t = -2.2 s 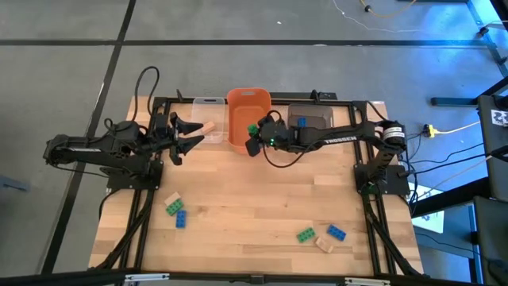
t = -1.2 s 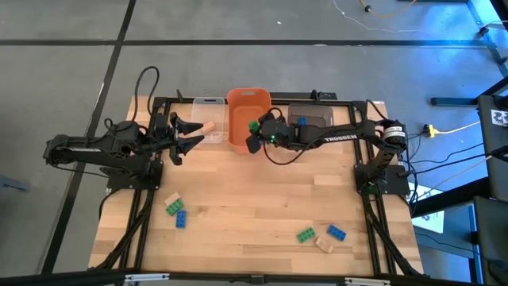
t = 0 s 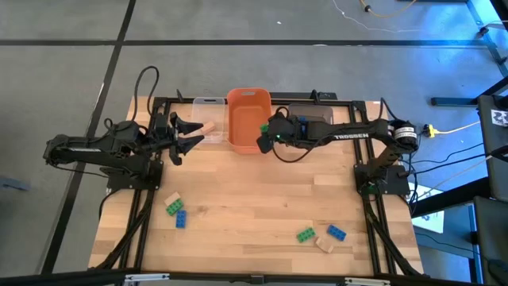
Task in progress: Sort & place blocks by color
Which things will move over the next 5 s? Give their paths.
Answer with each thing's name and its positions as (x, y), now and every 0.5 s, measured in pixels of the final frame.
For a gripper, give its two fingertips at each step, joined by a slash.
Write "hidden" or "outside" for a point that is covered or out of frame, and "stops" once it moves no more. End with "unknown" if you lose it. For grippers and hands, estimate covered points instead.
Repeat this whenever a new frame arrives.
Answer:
robot's left gripper: (203, 125)/(204, 136) (203, 125)/(204, 136) (203, 125)/(204, 136) (203, 125)/(204, 136) (203, 125)/(204, 136) (203, 126)/(204, 136) (206, 131)/(207, 141) (226, 161)/(226, 173) (230, 166)/(230, 178) (230, 160)/(231, 173) (230, 161)/(231, 173)
robot's right gripper: (262, 134)/(274, 126) (258, 134)/(269, 127) (299, 27)/(318, 26) (271, 90)/(283, 76) (290, 168)/(297, 153) (303, 227)/(297, 211) (301, 230)/(293, 214) (307, 241)/(301, 224) (310, 235)/(306, 218) (306, 235)/(301, 218) (304, 233)/(299, 216)

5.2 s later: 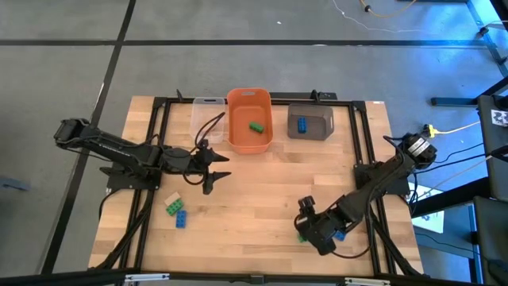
green toy brick: (306, 234) hidden hidden hidden hidden (274, 183) (256, 148) (251, 131) (250, 123) (251, 127) (252, 136)
robot's left gripper: (230, 161)/(231, 173) (229, 160)/(231, 173) (229, 160)/(231, 172) (229, 160)/(231, 172) (222, 150)/(224, 163) (213, 137)/(216, 149) (214, 133)/(215, 144) (214, 136)/(216, 147) (213, 133)/(216, 143) (212, 131)/(215, 141) (208, 130)/(210, 141)
robot's right gripper: (306, 236)/(299, 220) (307, 246)/(300, 230) (306, 245)/(300, 230) (304, 242)/(301, 235) (293, 221)/(292, 213) (269, 188)/(270, 180) (248, 151)/(250, 143) (248, 127)/(251, 121) (244, 124)/(248, 119) (244, 127)/(250, 120) (244, 125)/(251, 114)

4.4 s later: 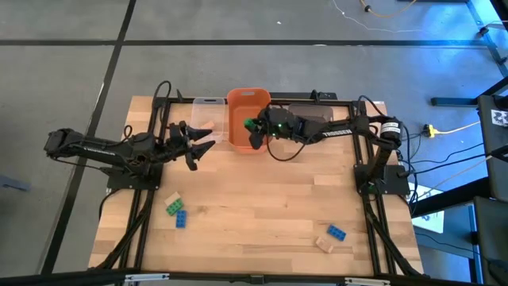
green toy brick: (251, 124) (252, 136) stops
robot's left gripper: (212, 131)/(215, 141) (210, 131)/(212, 142) (203, 131)/(204, 141) (205, 138)/(206, 149) (208, 160)/(205, 172) (213, 171)/(210, 184) (213, 162)/(212, 175) (213, 159)/(213, 171) (209, 172)/(209, 183) (180, 216)/(178, 230) (166, 206)/(171, 216)
robot's right gripper: (245, 126)/(249, 121) (243, 127)/(251, 116) (244, 138)/(246, 126) (248, 164)/(244, 150) (243, 165)/(239, 151) (254, 171)/(252, 156) (288, 170)/(288, 156) (301, 165)/(299, 152) (300, 167)/(297, 153) stops

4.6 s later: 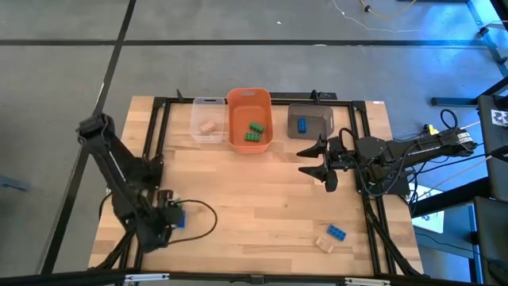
green toy brick: hidden hidden hidden (175, 207) (175, 207) (172, 207) (185, 182) (217, 145) (239, 127) (244, 130) (245, 139)
robot's left gripper: (177, 213)/(176, 226) (165, 209)/(170, 218) (167, 202)/(175, 213) (165, 204)/(174, 215) (165, 204)/(173, 214) (165, 211)/(168, 216) (176, 190)/(178, 196) (218, 142)/(219, 149) (244, 132)/(245, 138) (246, 132)/(247, 138) (247, 144)/(247, 150)
robot's right gripper: (299, 169)/(297, 155) (299, 169)/(297, 155) (299, 169)/(297, 155) (299, 169)/(297, 155) (299, 169)/(297, 155) (299, 169)/(297, 155) (299, 168)/(297, 154) (296, 159)/(296, 146) (291, 161)/(292, 147) (289, 159)/(290, 146) (271, 155)/(271, 144)

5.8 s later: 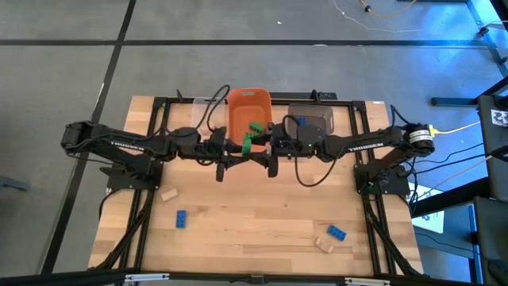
green toy brick: (247, 147) (248, 149) (248, 148) (265, 139) (279, 138) (272, 139) (259, 142) (251, 143) stops
robot's left gripper: (249, 152)/(249, 158) (250, 155)/(250, 161) (250, 154)/(250, 160) (234, 137)/(236, 147) (208, 118)/(211, 127) (204, 118)/(206, 127) (204, 117)/(206, 126) (204, 117)/(206, 126) (206, 122)/(208, 132) (207, 125)/(208, 136) (208, 126)/(209, 136)
robot's right gripper: (243, 154)/(244, 141) (239, 157)/(240, 145) (240, 154)/(240, 148) (263, 141)/(263, 134) (277, 139)/(277, 133) (257, 131)/(260, 126) (250, 126)/(254, 120) (247, 124)/(255, 113) (264, 137)/(266, 123) (283, 142)/(283, 127) (283, 142)/(283, 127)

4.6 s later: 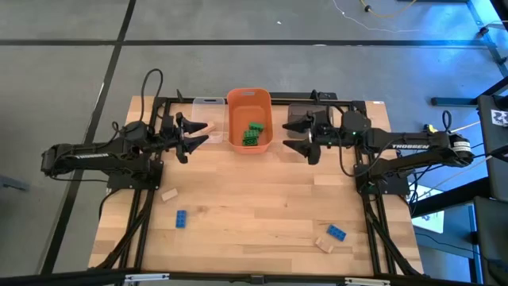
robot's left gripper: (207, 125)/(208, 136) (208, 126)/(209, 137) (211, 138)/(214, 148) (197, 162)/(204, 170) (189, 189)/(199, 195) (186, 193)/(197, 198) (179, 215)/(191, 219) (173, 224)/(186, 228) (171, 223)/(183, 226) (178, 222)/(190, 223) (175, 219)/(187, 221)

